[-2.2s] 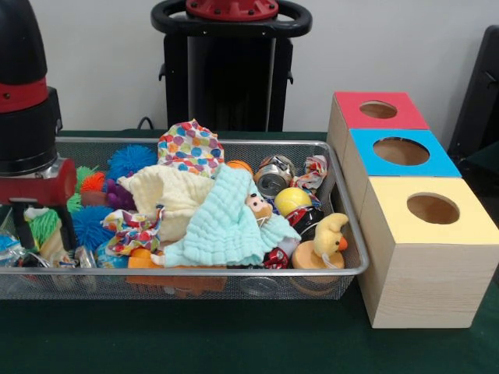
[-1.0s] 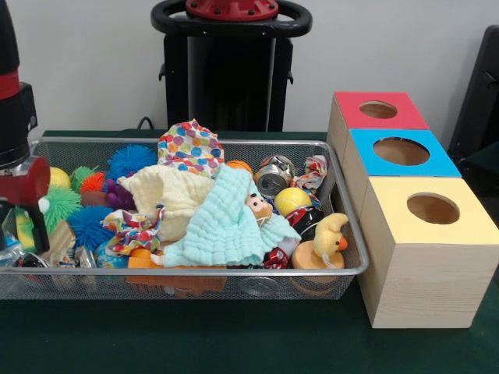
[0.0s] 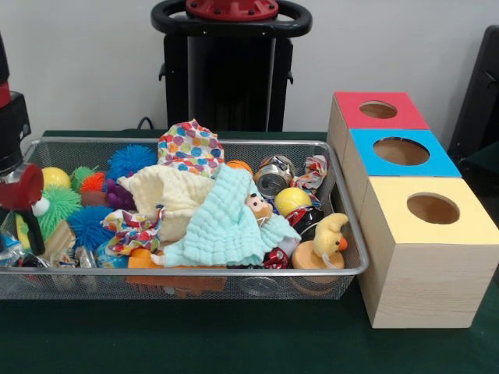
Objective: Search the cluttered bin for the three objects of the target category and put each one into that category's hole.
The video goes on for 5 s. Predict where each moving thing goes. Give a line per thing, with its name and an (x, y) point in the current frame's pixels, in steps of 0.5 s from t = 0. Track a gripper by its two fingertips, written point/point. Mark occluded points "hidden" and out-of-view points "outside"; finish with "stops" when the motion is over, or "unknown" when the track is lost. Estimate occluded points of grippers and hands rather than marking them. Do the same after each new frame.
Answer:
gripper: (31, 254)/(0, 253) (45, 260)/(15, 259) (49, 263)/(20, 263) (43, 263)/(13, 263) (39, 264)/(9, 263) (32, 262)/(2, 262) (28, 263)/outside (28, 263)/outside (28, 262)/outside stops

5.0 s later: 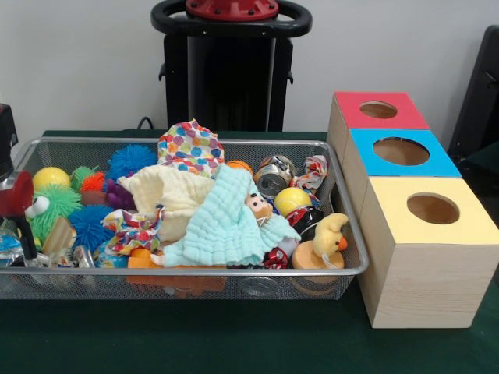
gripper: (25, 260)/outside (25, 260)/outside (25, 260)/outside (25, 260)/outside (26, 259)/outside (29, 253)/outside (33, 245)/(2, 247) (33, 246)/(2, 248) (32, 247)/(2, 250) stops

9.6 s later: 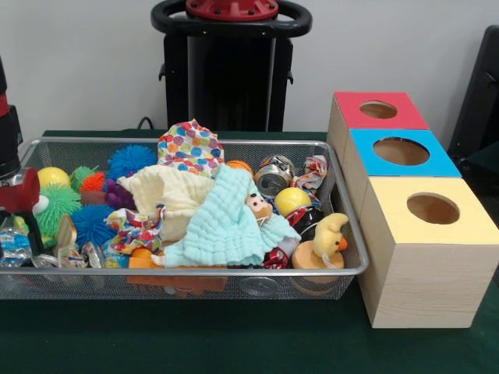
gripper: (32, 257)/(1, 260) (33, 257)/(2, 261) (35, 262)/(3, 266) (35, 263)/(3, 268) (34, 263)/(2, 269) (34, 263)/(1, 269) (32, 263)/outside (30, 264)/outside stops

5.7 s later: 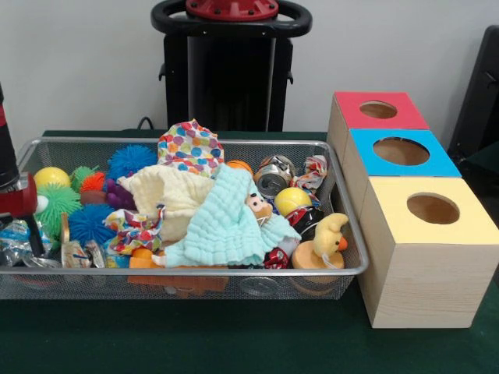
crushed gold can: (69, 242) (63, 242) (63, 242) (61, 243) stops
gripper: (34, 259)/(1, 268) (40, 257)/(9, 266) (41, 258)/(9, 266) (38, 262)/(6, 270) (27, 267)/(26, 268) (26, 270)/(26, 270) (26, 270)/(26, 270) (42, 265)/(18, 271) (47, 261)/(15, 269) (46, 260)/(15, 268) (45, 254)/(14, 261)

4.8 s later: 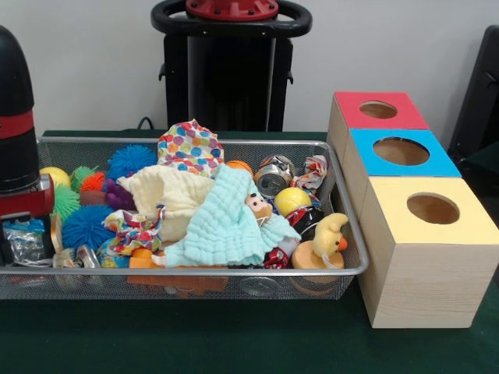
gripper: (45, 257)/(14, 265) (44, 250)/(13, 257) (44, 249)/(13, 255) (43, 250)/(12, 256) (30, 255)/outside (16, 253)/outside (22, 254)/outside (37, 261)/(4, 266) (40, 266)/(8, 271) stops

